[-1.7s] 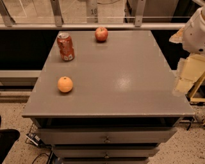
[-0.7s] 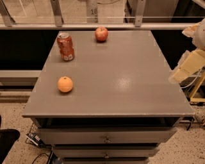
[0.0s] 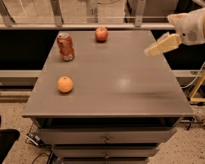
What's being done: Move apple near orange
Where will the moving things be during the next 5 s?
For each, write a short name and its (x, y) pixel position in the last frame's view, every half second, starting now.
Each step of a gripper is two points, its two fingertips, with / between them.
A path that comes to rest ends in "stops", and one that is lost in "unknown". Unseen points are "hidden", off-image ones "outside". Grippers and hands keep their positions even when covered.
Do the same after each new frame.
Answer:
robot gripper: (146, 53)/(168, 18) (137, 36)/(168, 6) (135, 27)/(169, 0) (129, 28)/(162, 2) (121, 29)/(150, 6) (110, 30)/(136, 11) (99, 32)/(122, 16) (92, 34)/(115, 19) (90, 38)/(112, 23) (89, 40)/(109, 27) (91, 39)/(106, 29)

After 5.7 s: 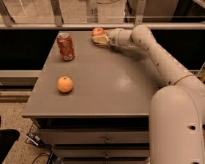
red apple: (98, 34) (98, 35) (97, 35) (100, 32) (106, 31) (113, 33) (114, 40) (103, 61) (95, 74) (91, 78) (90, 81)
robot gripper: (93, 39)/(102, 32) (92, 39)/(101, 32) (92, 39)/(101, 32) (95, 37)/(104, 30) (101, 36)/(109, 28) (107, 38)/(116, 31) (108, 48)/(118, 38) (97, 70)/(107, 57) (89, 83)/(100, 68) (86, 88)/(96, 72) (85, 91)/(95, 74)

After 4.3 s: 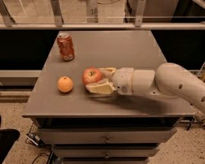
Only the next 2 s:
red apple: (92, 78) (90, 80) (89, 81) (89, 82) (91, 84)
robot gripper: (87, 87)/(97, 71) (85, 90)/(95, 73) (84, 91)/(94, 74) (83, 93)/(94, 73) (83, 98)/(96, 70)

